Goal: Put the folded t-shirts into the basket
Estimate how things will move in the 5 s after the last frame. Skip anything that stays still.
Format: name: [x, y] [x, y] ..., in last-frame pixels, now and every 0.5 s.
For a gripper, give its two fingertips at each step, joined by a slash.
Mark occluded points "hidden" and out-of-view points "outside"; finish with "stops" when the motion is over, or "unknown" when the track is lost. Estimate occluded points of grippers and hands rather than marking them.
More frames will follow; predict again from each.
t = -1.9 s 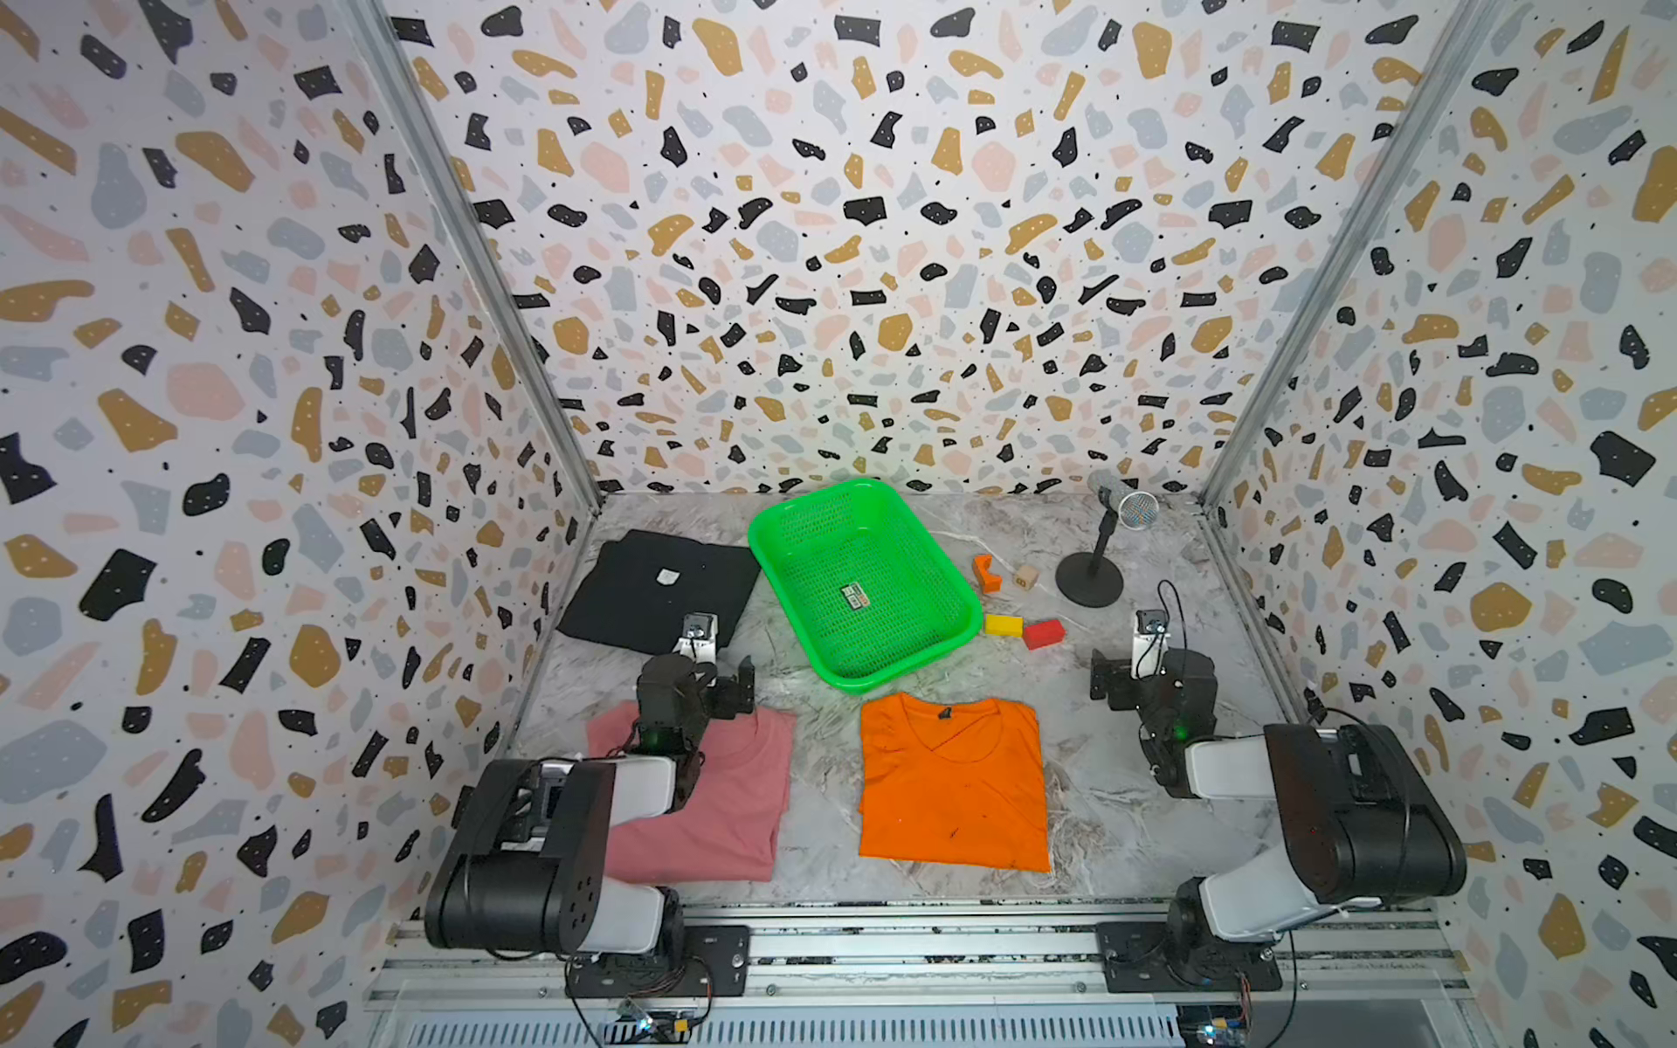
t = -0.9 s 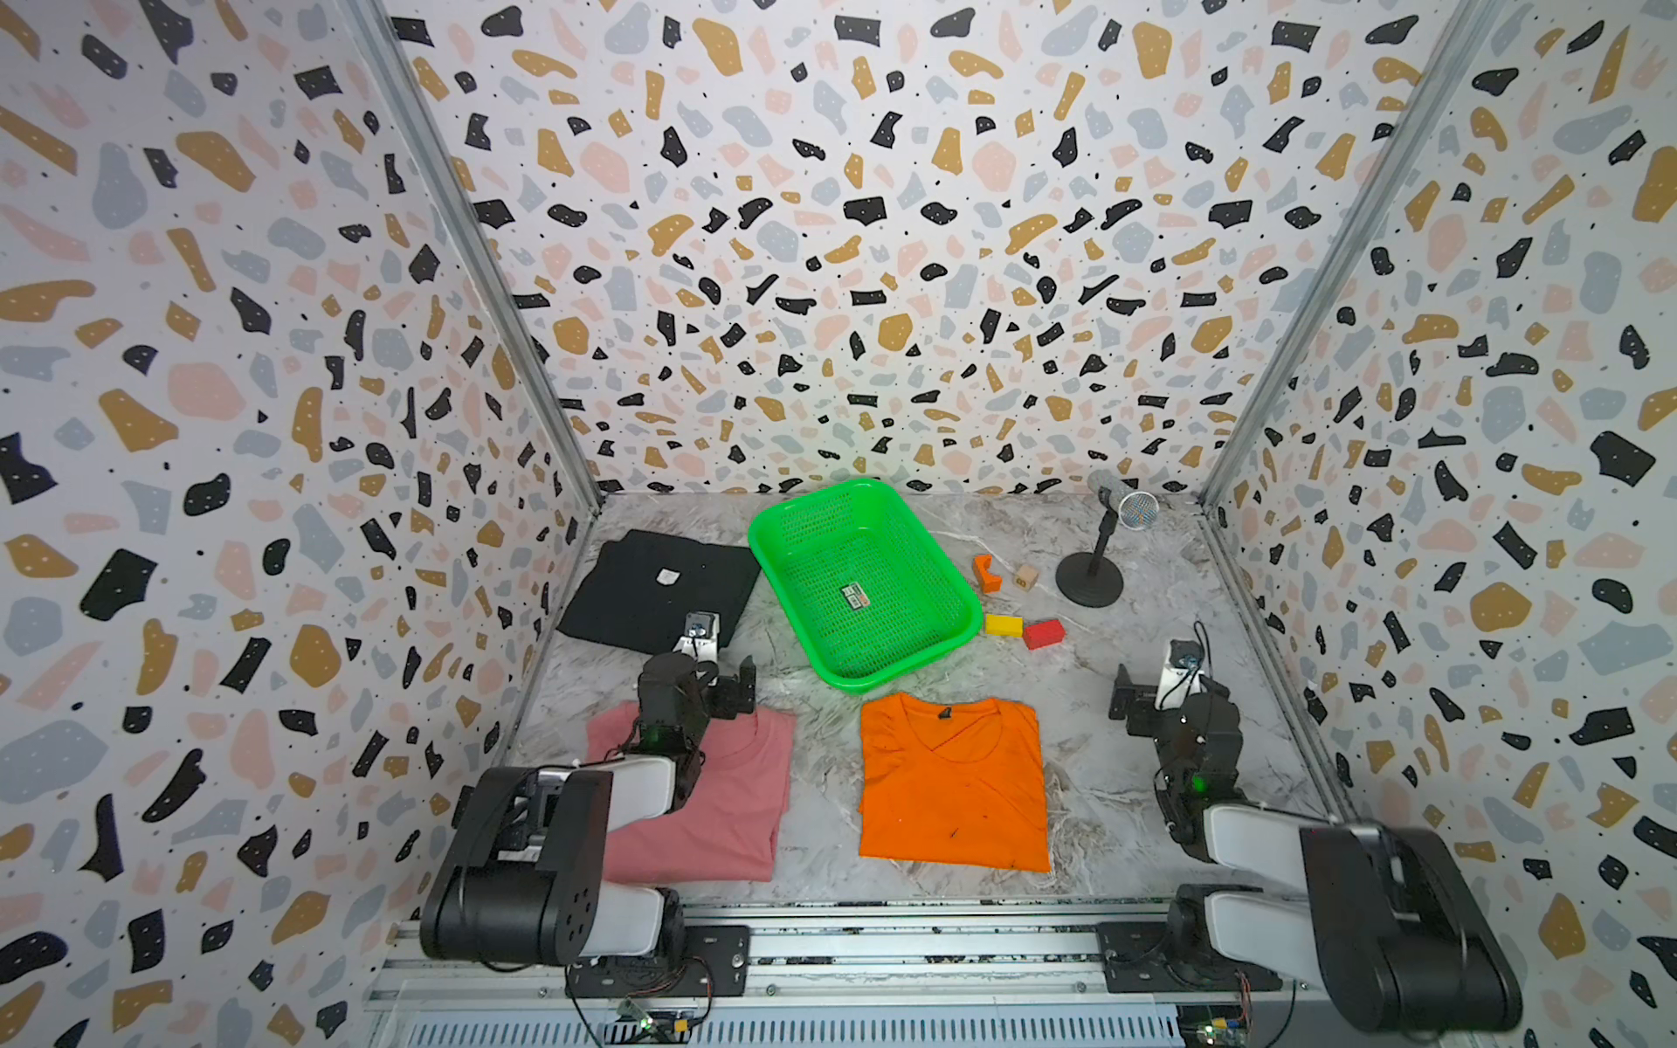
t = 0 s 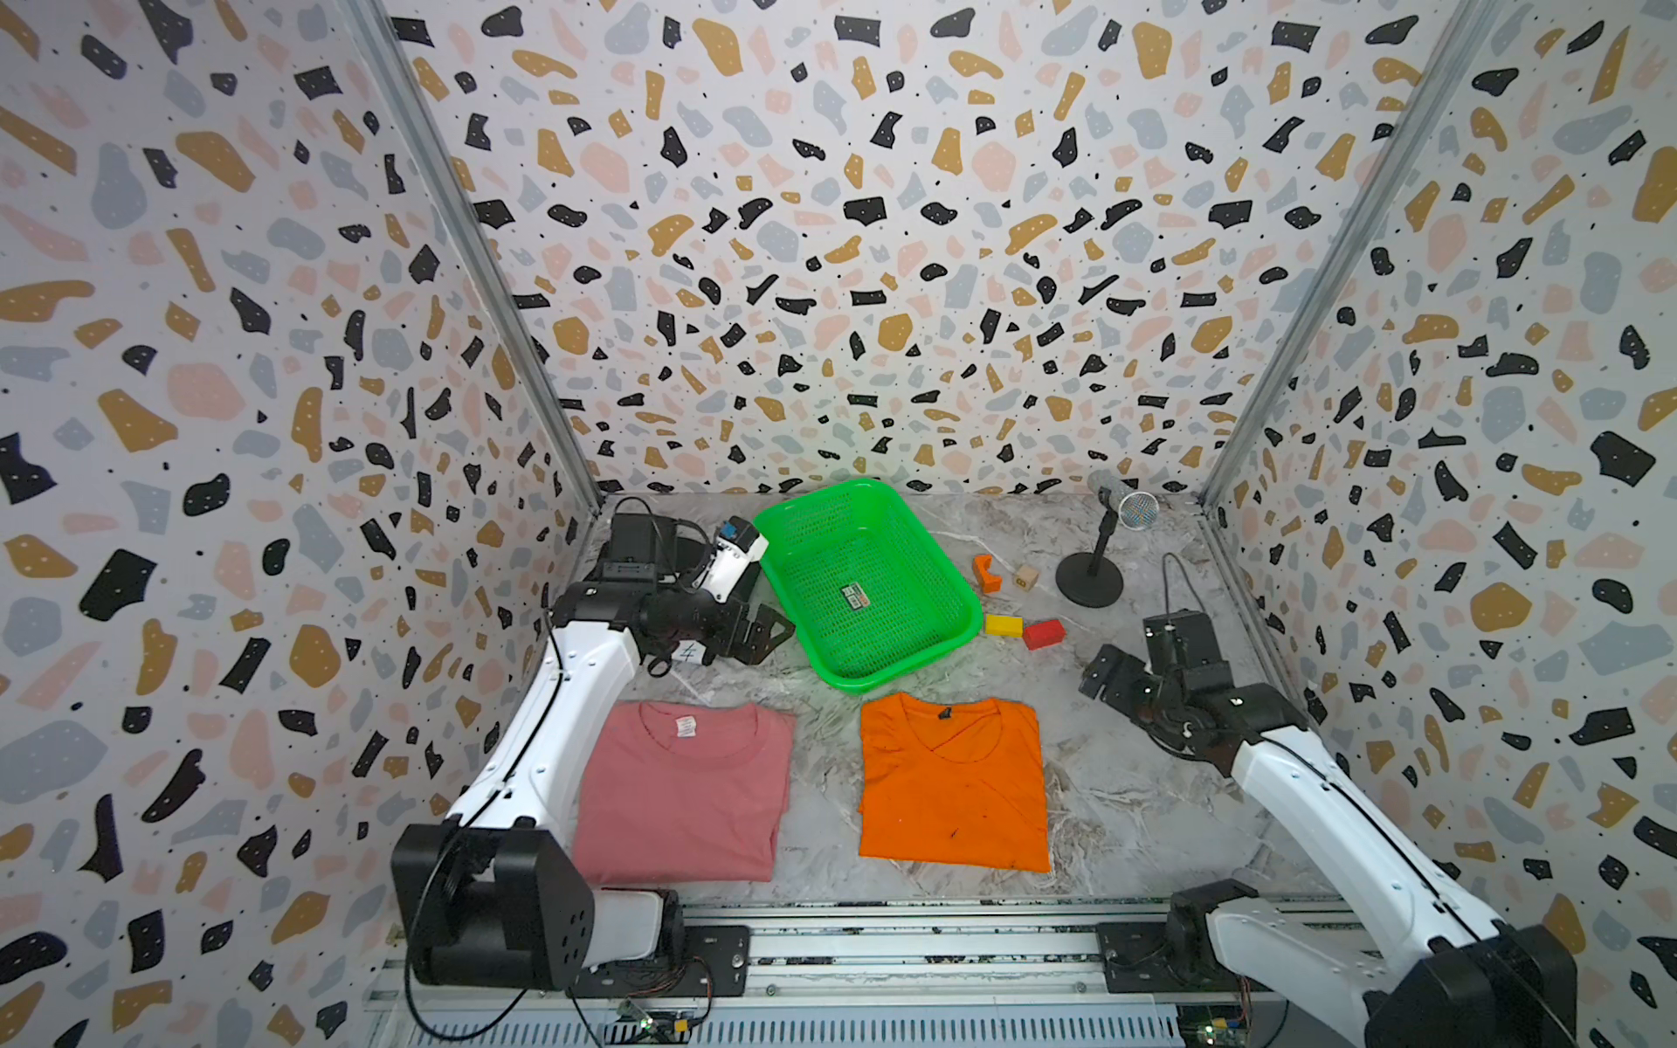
robot's left gripper: [739, 602]/[790, 628] [740, 614]/[790, 633] [740, 622]/[789, 643] [742, 632]/[790, 652] [742, 634]/[791, 653] [742, 635]/[791, 654] [741, 640]/[789, 660] [722, 637]/[774, 658] [683, 623]/[741, 631] [763, 648]/[802, 684] [838, 692]/[872, 730]
robot's right gripper: [1087, 672]/[1146, 708] [994, 644]/[1049, 664] [941, 624]/[982, 650] [939, 635]/[969, 652] [954, 624]/[971, 632] [970, 589]/[985, 591] [960, 554]/[973, 553] [950, 544]/[984, 534] [957, 569]/[1001, 559] [969, 726]/[995, 732] [1013, 786]/[1045, 793]

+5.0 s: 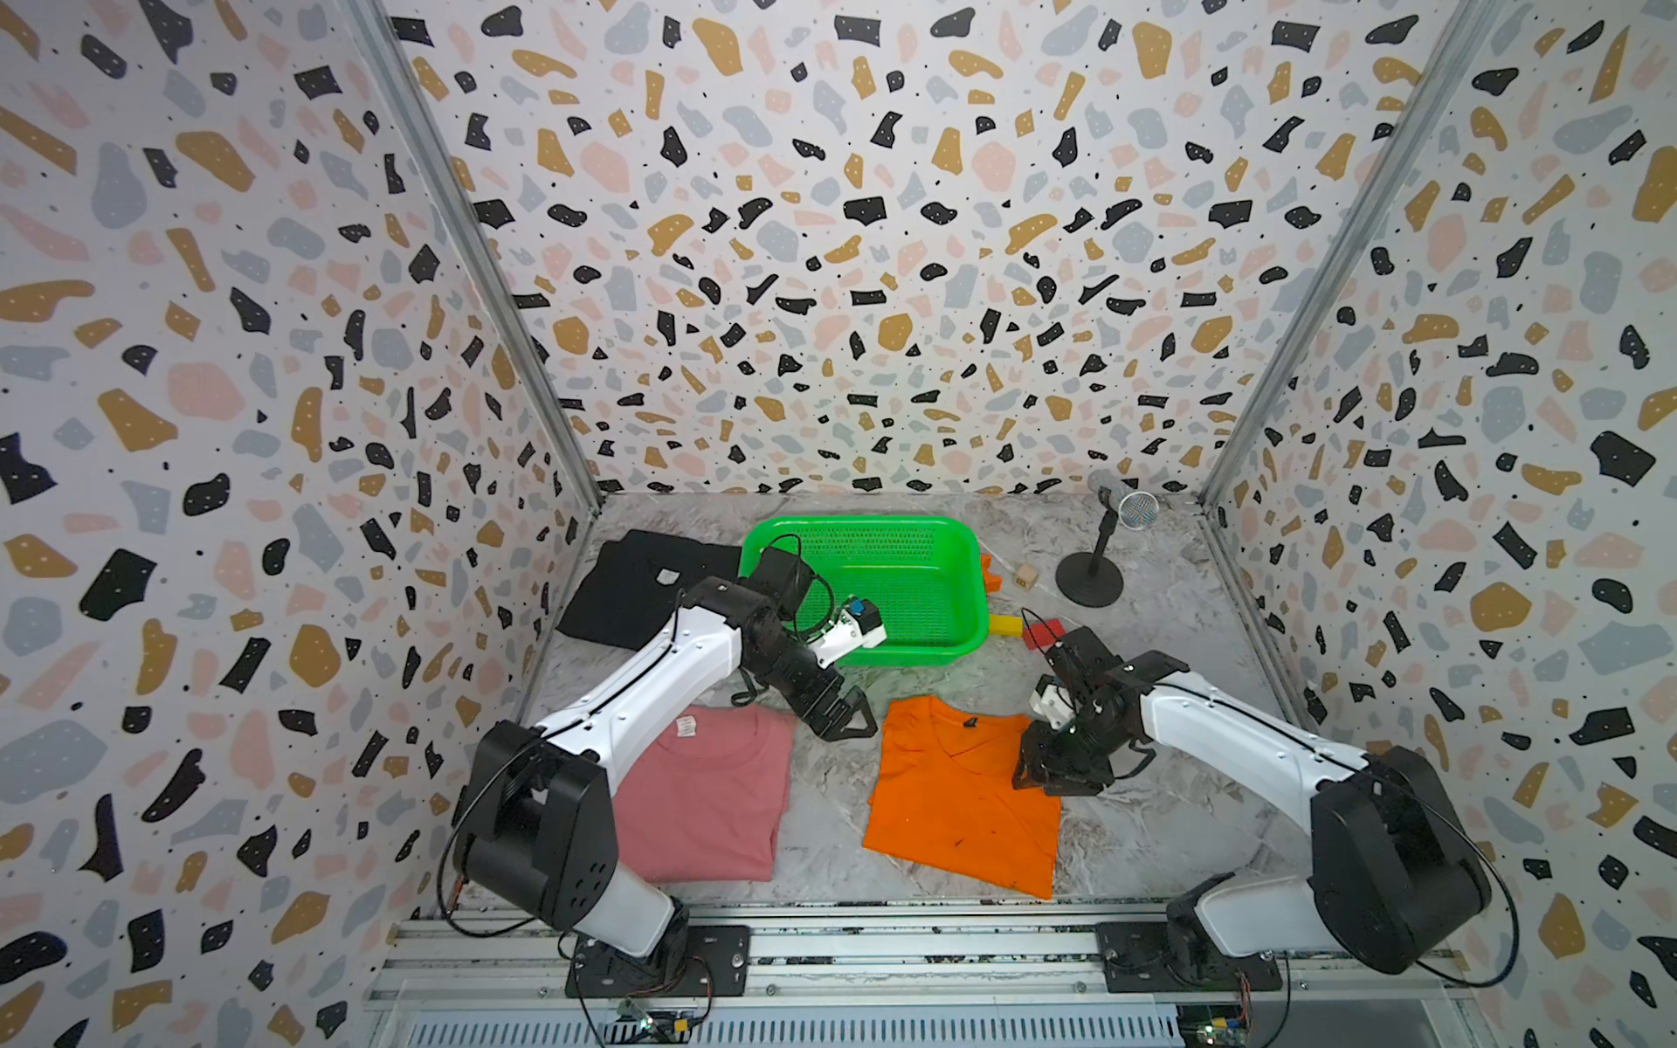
robot's left gripper: [838, 692]/[872, 730] [884, 742]/[912, 787] [927, 750]/[944, 806] [955, 750]/[973, 802] [996, 708]/[1008, 764] [1008, 708]/[1017, 762] [1026, 700]/[1033, 748] [1026, 729]/[1028, 747] stops
robot's right gripper: [1013, 786]/[1045, 793] [1043, 808]/[1082, 819] [1050, 750]/[1078, 769] [1052, 739]/[1069, 757] [1050, 740]/[1055, 745] [1050, 733]/[1051, 734] [1053, 729]/[1054, 730] [1056, 725]/[1056, 726] [1053, 725]/[1074, 744] [1044, 718]/[1057, 733] [1040, 719]/[1050, 732]

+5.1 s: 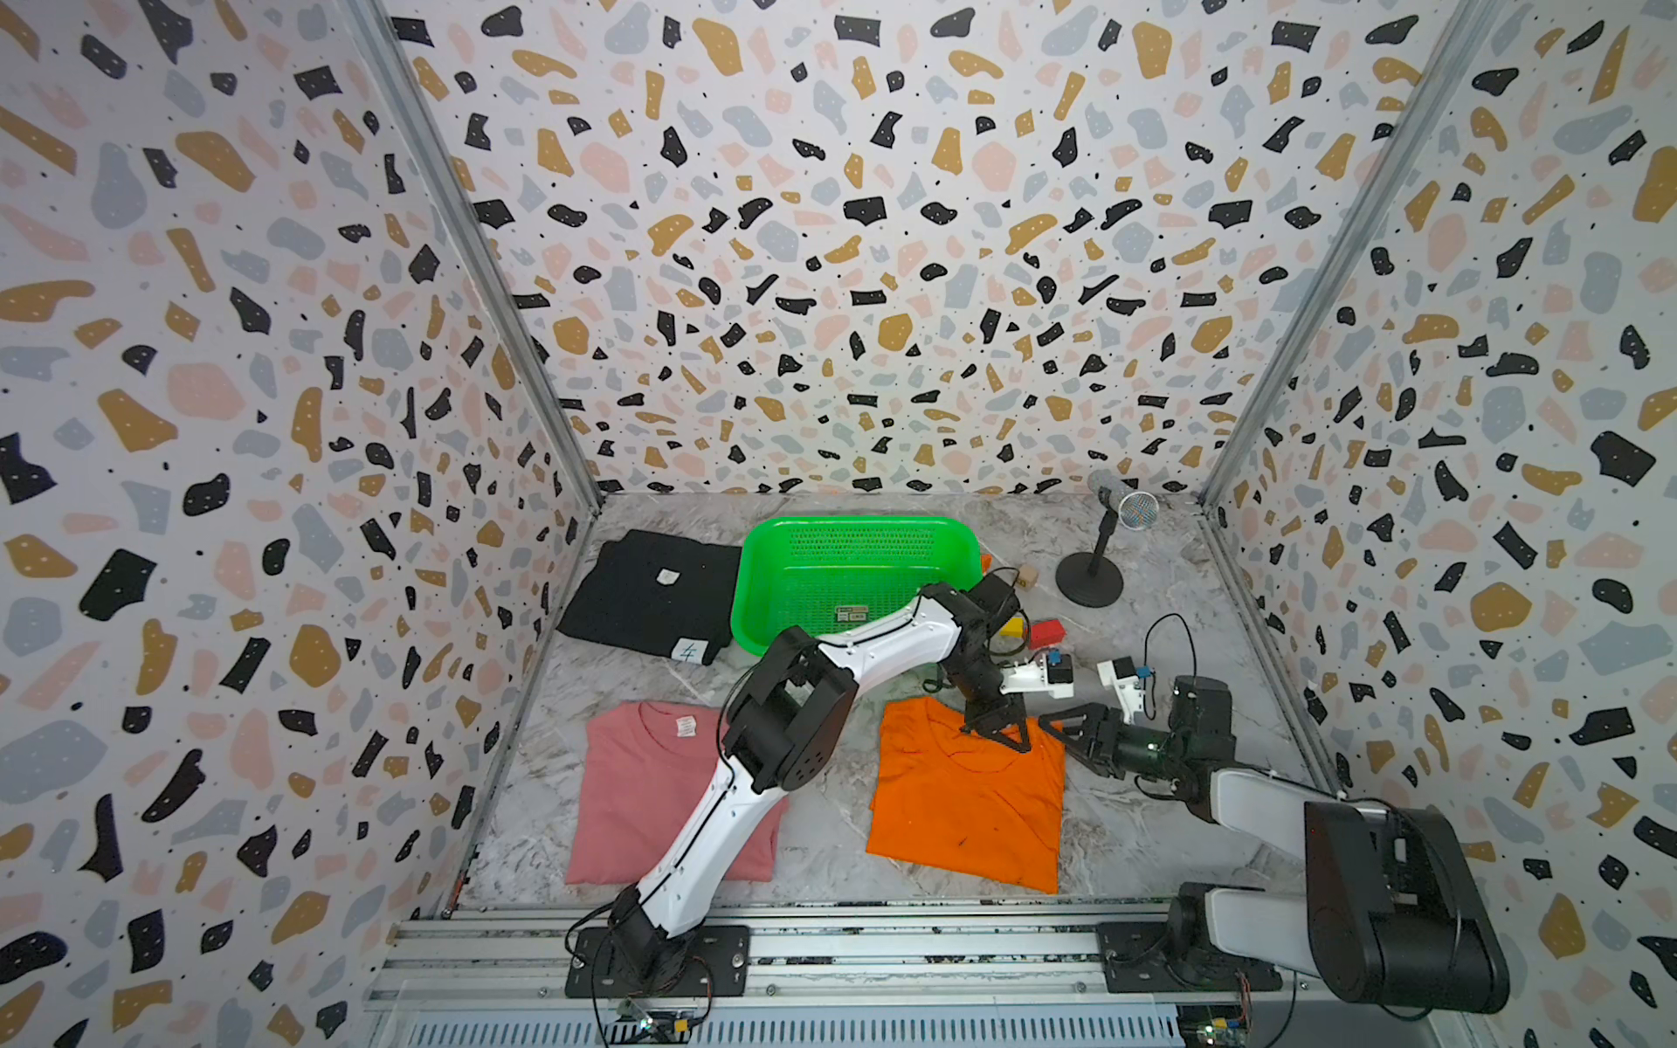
orange folded t-shirt: [967, 791] [967, 791] [969, 788] [972, 784] [982, 782] [993, 781] [998, 789] [999, 794] stops
robot's left gripper: [1029, 740]/[1030, 753] [1029, 738]/[1029, 760] [1019, 735]/[1015, 771] [972, 676]/[960, 730] [940, 682]/[921, 738] [955, 672]/[929, 729] [986, 697]/[951, 743] [985, 702]/[946, 741] [973, 711]/[940, 740] [967, 716]/[940, 739] [953, 726]/[949, 729]
robot's right gripper: [1040, 722]/[1050, 736] [1041, 729]/[1046, 738] [1042, 733]/[1042, 734] [1033, 717]/[1035, 717] [1027, 713]/[1029, 712] [1033, 745]/[1034, 741] [1042, 764]/[1042, 759] [1041, 768]/[1041, 763] [1044, 776]/[1044, 771] stops

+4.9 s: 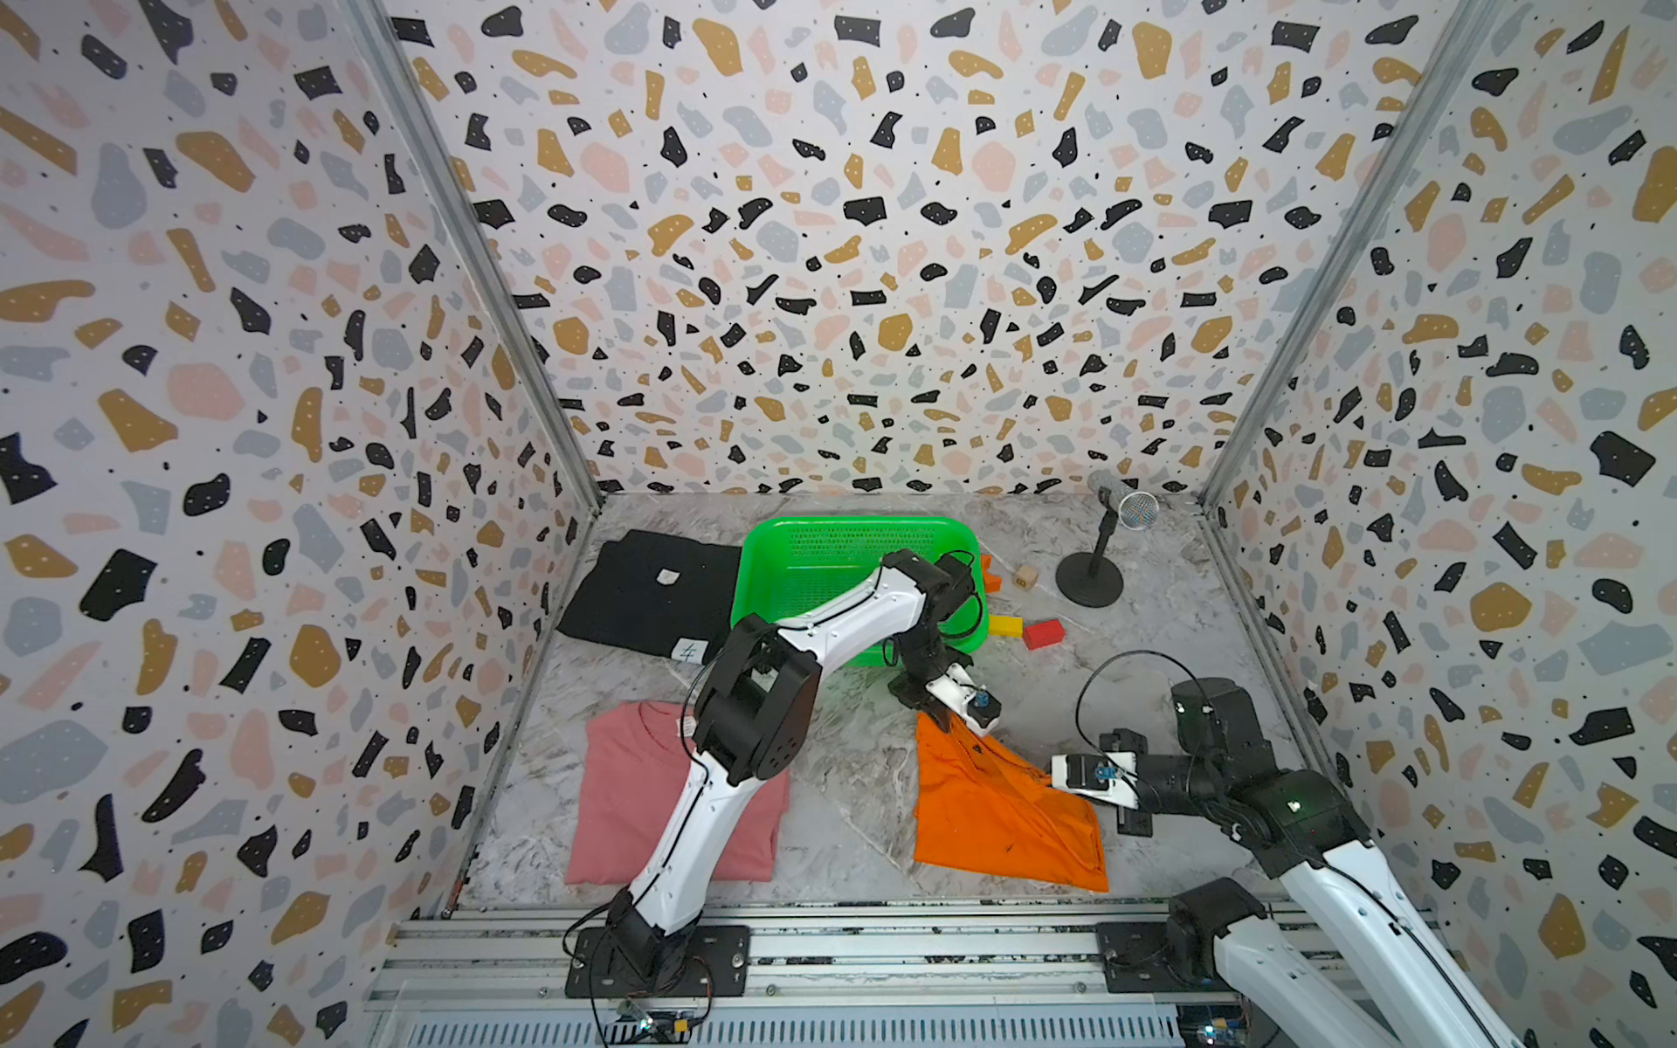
orange folded t-shirt: [1001, 807] [1004, 804] [969, 741] [901, 626] [844, 589] [857, 587] stops
robot's left gripper: [956, 723]/[946, 731] [946, 727]/[945, 728] [901, 684]/[900, 686] [824, 605]/[824, 608] [773, 546]/[773, 549] [792, 529]/[792, 531] [804, 532]/[803, 534] [795, 572]/[794, 574] [796, 579]/[795, 582] [805, 579]/[805, 581] [816, 543]/[812, 560]
robot's right gripper: [1048, 784]/[1048, 779] [1052, 766]/[1053, 761] [1045, 707]/[1046, 704] [987, 561]/[989, 559] [930, 523]/[932, 521] [931, 528]/[933, 526] [938, 556]/[940, 554] [941, 568]/[943, 566] [942, 581]/[944, 579] [934, 581]/[936, 580] [933, 561]/[936, 559]

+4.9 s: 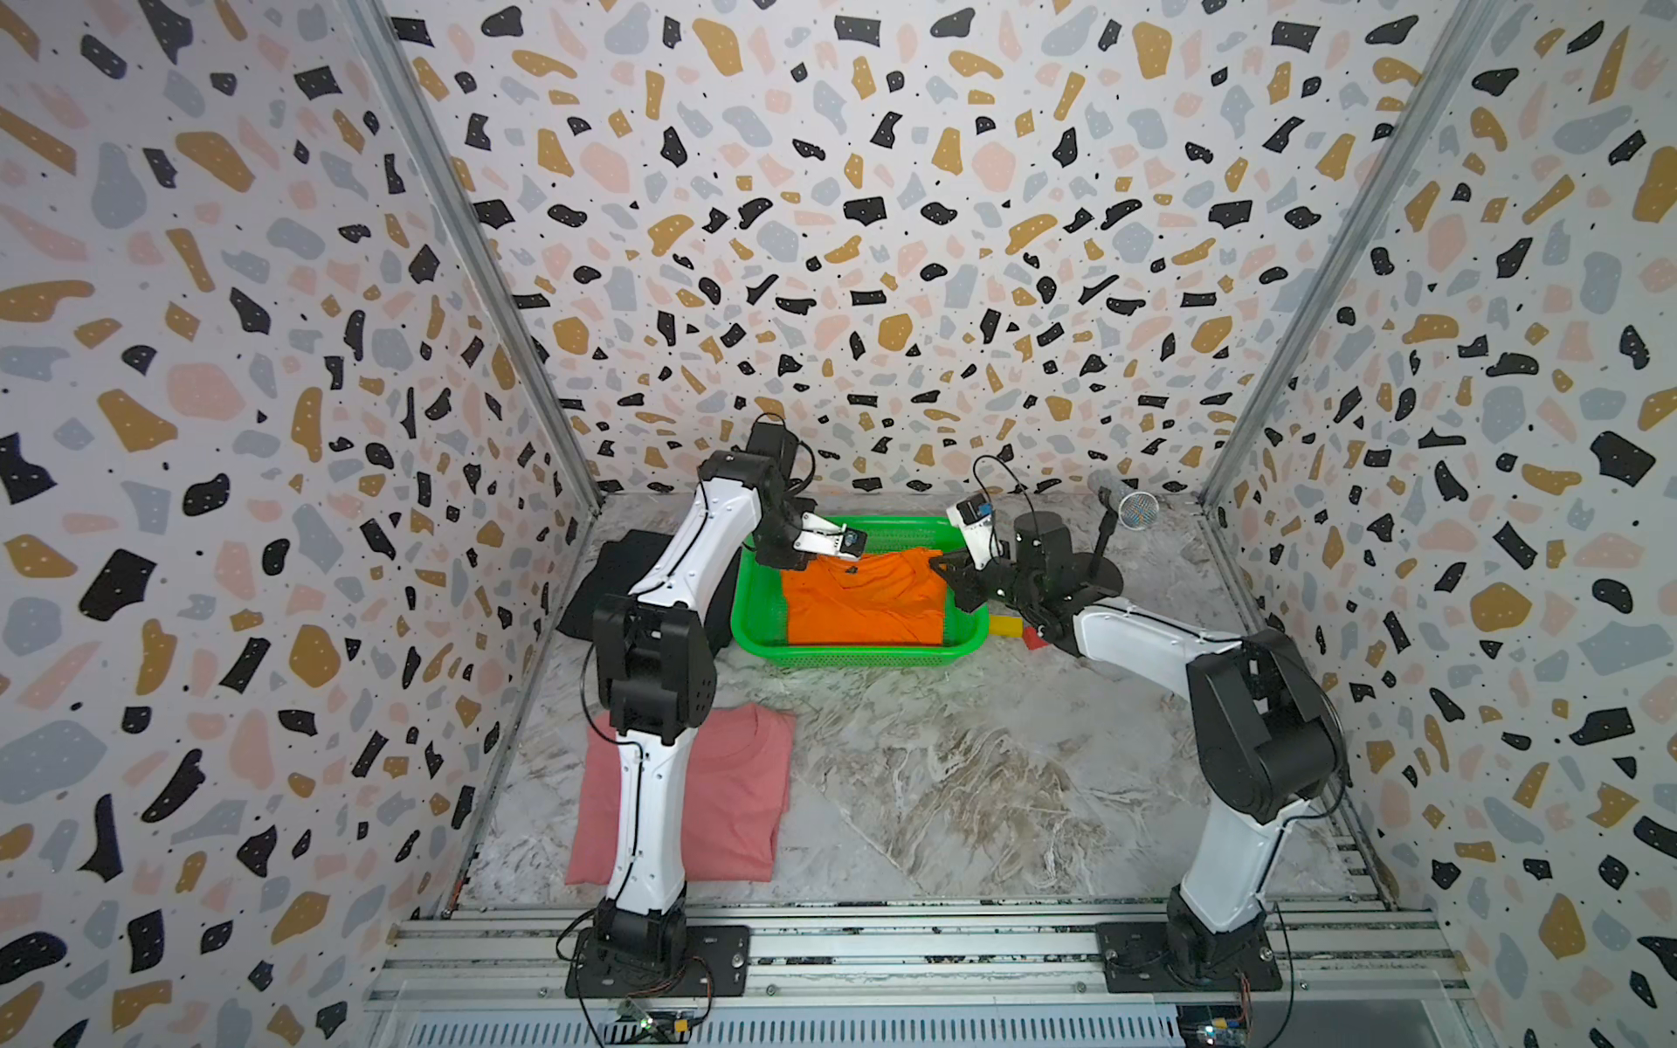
pink folded t-shirt: [681, 791] [681, 791] [681, 791] [681, 791] [681, 791] [681, 791] [681, 791] [681, 791] [683, 791] [728, 810] [772, 821]
robot's left gripper: [813, 554]/[812, 556] [817, 478]/[817, 538] [712, 449]/[773, 483] [709, 572]/[770, 585] [739, 596]/[796, 601] [778, 610]/[828, 610] [743, 583]/[794, 591] [613, 623]/[679, 620] [569, 659]/[640, 649] [590, 678]/[656, 666] [621, 708]/[681, 706]
robot's right gripper: [932, 561]/[935, 559] [928, 558]/[979, 540] [976, 538]/[1037, 534] [976, 615]/[1022, 614] [973, 618]/[1013, 616] [982, 614]/[1024, 608] [982, 602]/[1030, 587] [834, 708]/[847, 650] [743, 814]/[741, 780] [810, 851]/[791, 802] [910, 862]/[888, 808]

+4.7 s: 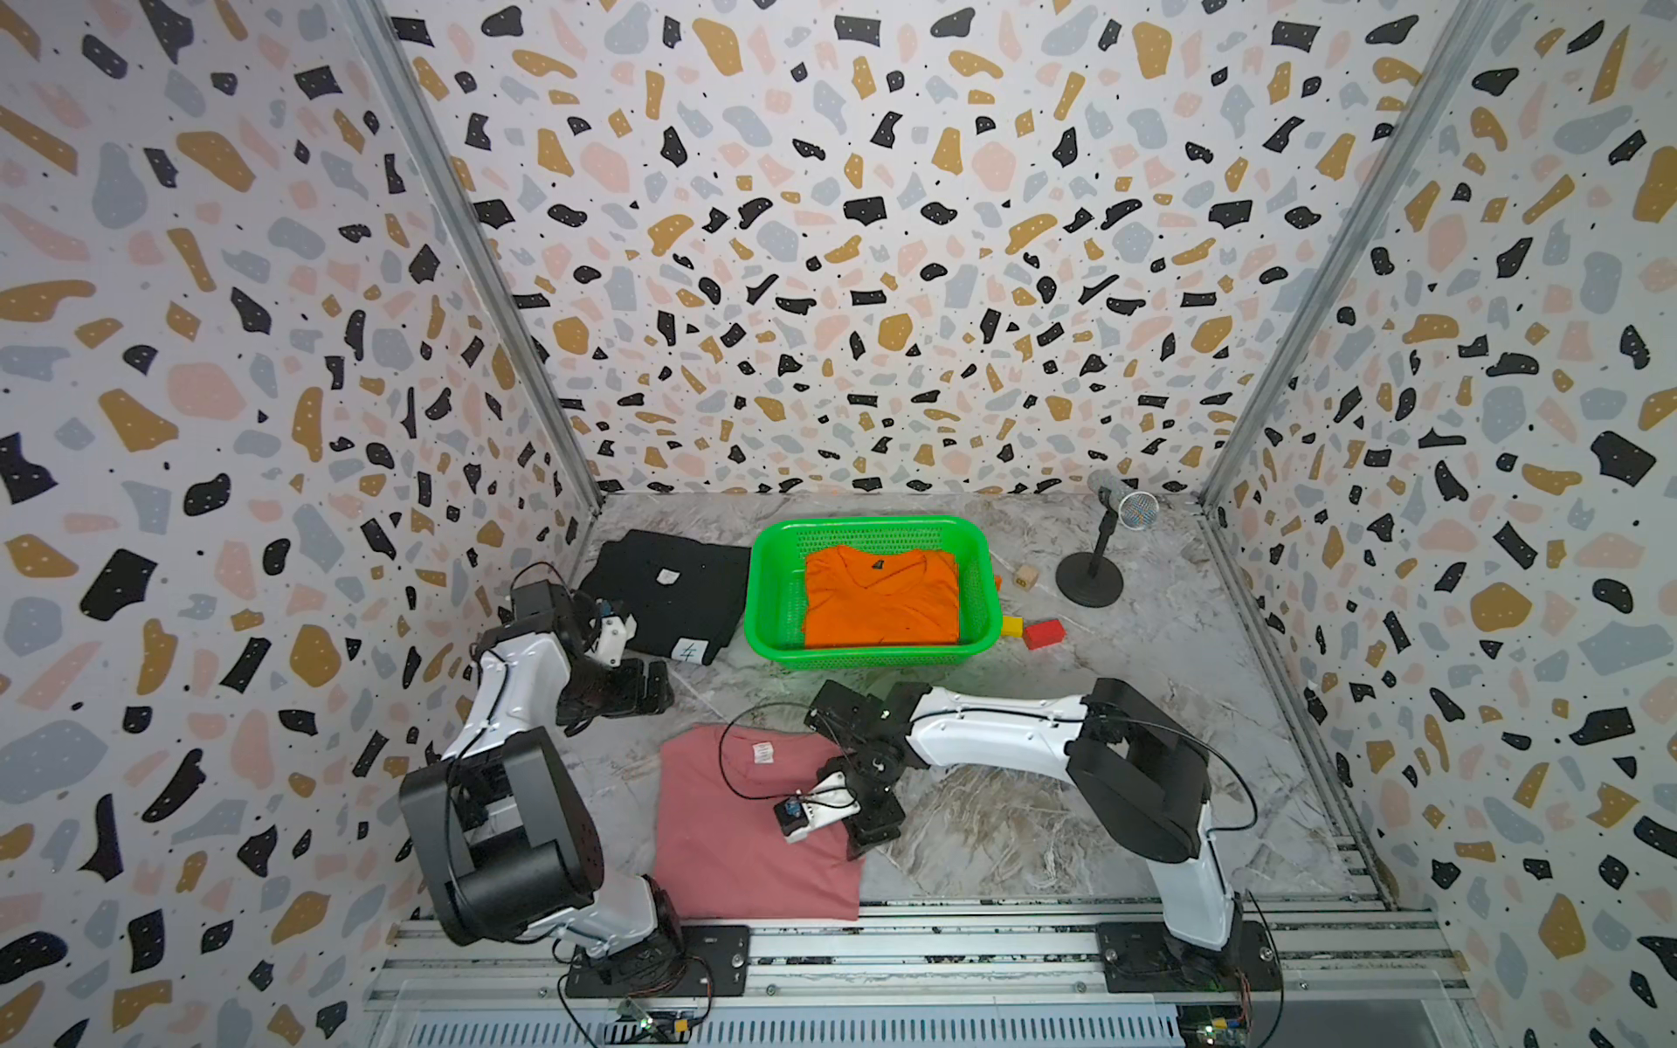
pink folded t-shirt: [757, 823] [782, 820] [807, 817] [815, 812] [815, 812] [815, 812] [815, 812] [816, 812] [822, 812] [844, 809] [890, 801]
robot's left gripper: [606, 709]/[670, 701] [628, 708]/[686, 709] [632, 714]/[688, 718] [639, 723]/[692, 735] [685, 741]/[727, 769] [687, 739]/[727, 772] [685, 747]/[720, 788] [680, 742]/[714, 785] [674, 739]/[710, 782] [674, 741]/[709, 784] [714, 751]/[743, 796]
robot's right gripper: [854, 859]/[832, 813] [929, 859]/[907, 804] [891, 830]/[875, 778] [923, 839]/[907, 775] [951, 818]/[945, 749] [955, 746]/[991, 715] [934, 774]/[954, 779] [911, 761]/[926, 764] [929, 775]/[932, 775] [971, 776]/[972, 776] [983, 760]/[996, 763]

